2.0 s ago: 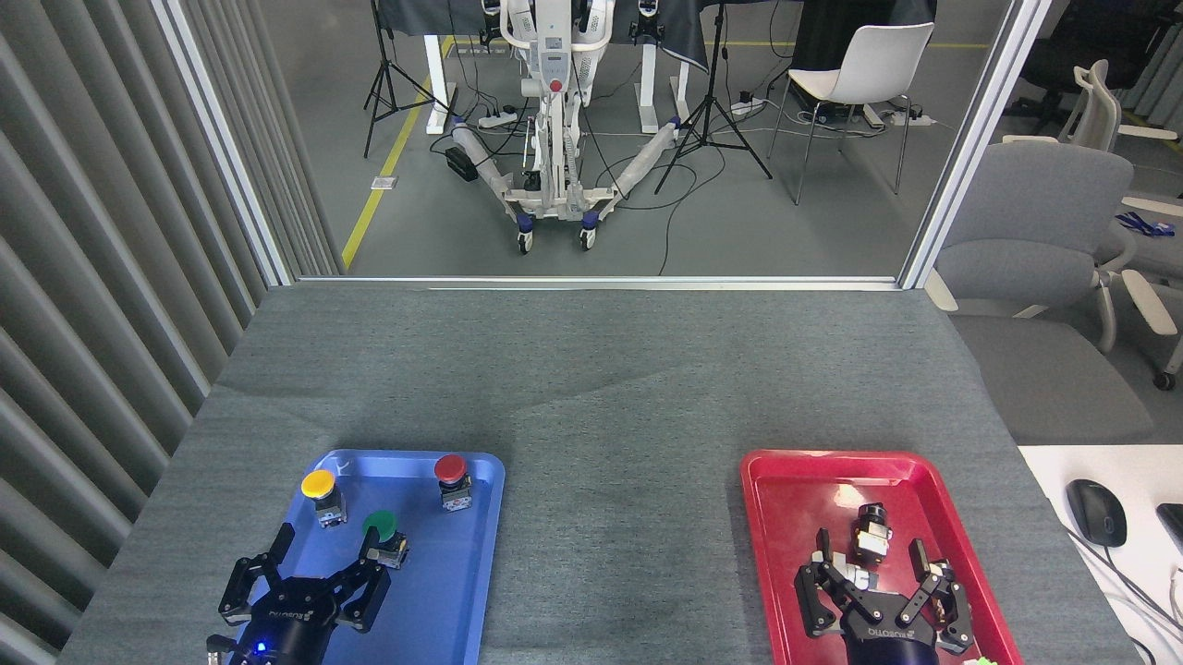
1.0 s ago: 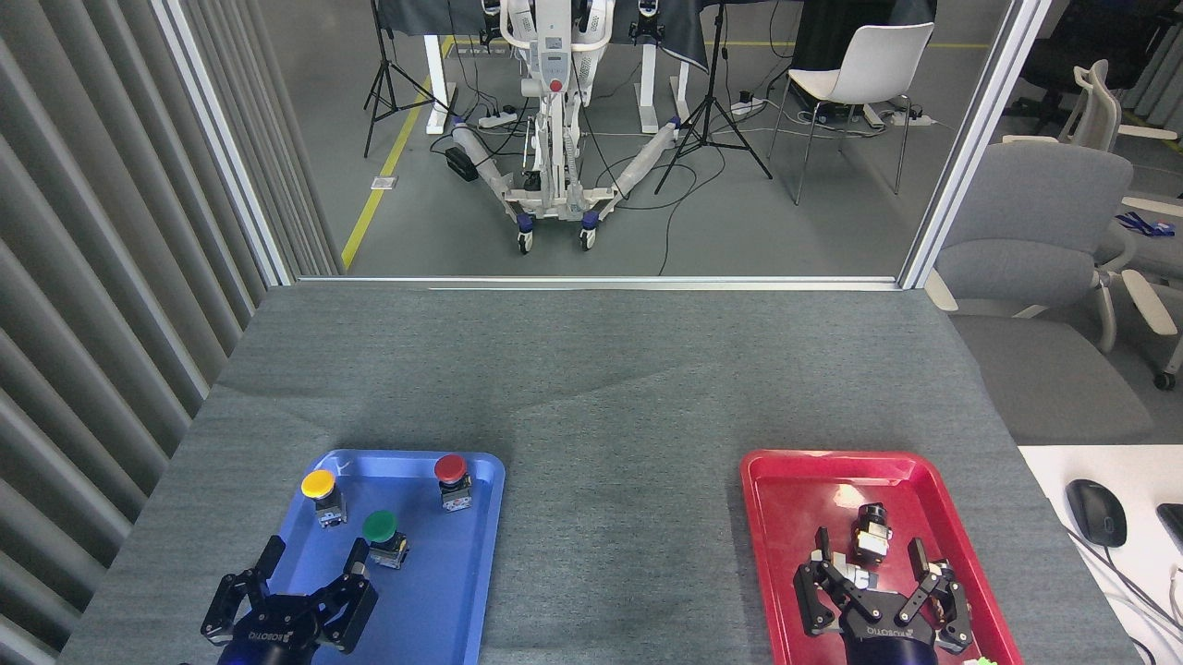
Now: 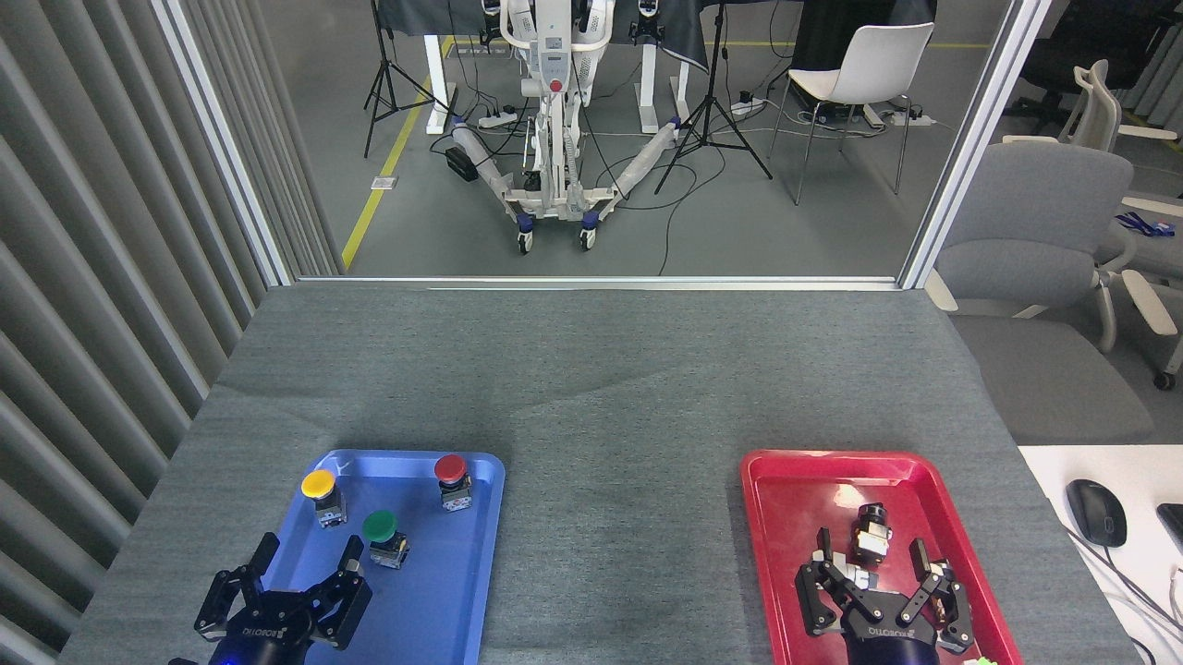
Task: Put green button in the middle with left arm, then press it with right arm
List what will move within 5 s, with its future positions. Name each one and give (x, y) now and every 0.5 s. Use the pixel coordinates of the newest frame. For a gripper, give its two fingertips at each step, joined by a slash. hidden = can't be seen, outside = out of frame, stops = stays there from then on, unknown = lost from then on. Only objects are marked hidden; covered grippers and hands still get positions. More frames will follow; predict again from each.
green push button: (384, 538) (384, 538) (384, 538) (384, 538) (384, 538) (384, 538) (388, 543) (500, 506) (624, 517) (635, 526) (643, 537)
robot's left gripper: (274, 531)/(351, 532) (273, 530)/(349, 532) (288, 554)/(361, 553) (337, 562)/(406, 567) (352, 545)/(419, 551) (367, 528)/(416, 531) (390, 528)/(390, 528) (526, 473)/(526, 473) (639, 515)/(639, 515) (639, 507)/(639, 507) (646, 516)/(653, 521)

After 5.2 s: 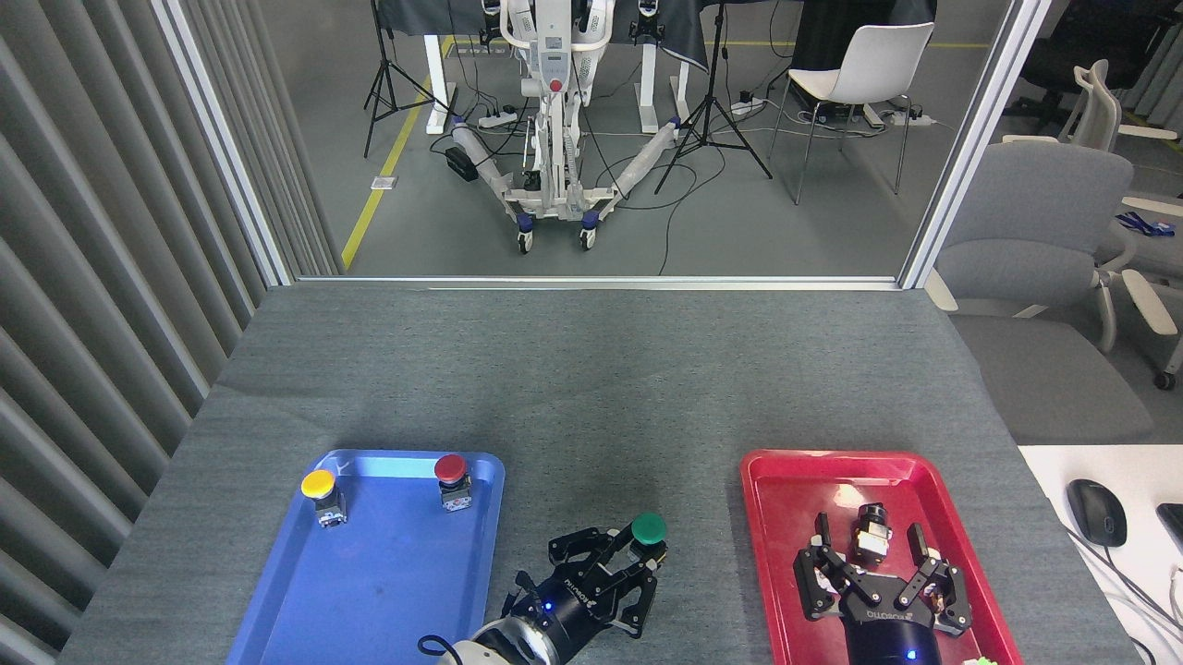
green push button: (647, 541) (660, 569) stops
robot's left gripper: (618, 511)/(672, 553) (613, 507)/(670, 552) (397, 517)/(468, 536) (288, 529)/(360, 519) (267, 528)/(339, 515) (264, 523)/(334, 511) (250, 512)/(322, 504) (247, 510)/(321, 504) (251, 529)/(323, 525) (263, 540)/(334, 536) (262, 515)/(333, 513)
robot's right gripper: (911, 527)/(825, 518) (908, 527)/(823, 518) (903, 520)/(820, 513) (758, 515)/(749, 516) (713, 524)/(706, 526) (678, 534)/(672, 536) (675, 539)/(668, 541) (674, 549)/(667, 551) (736, 511)/(658, 519) (828, 513)/(748, 512) (857, 538)/(775, 534)

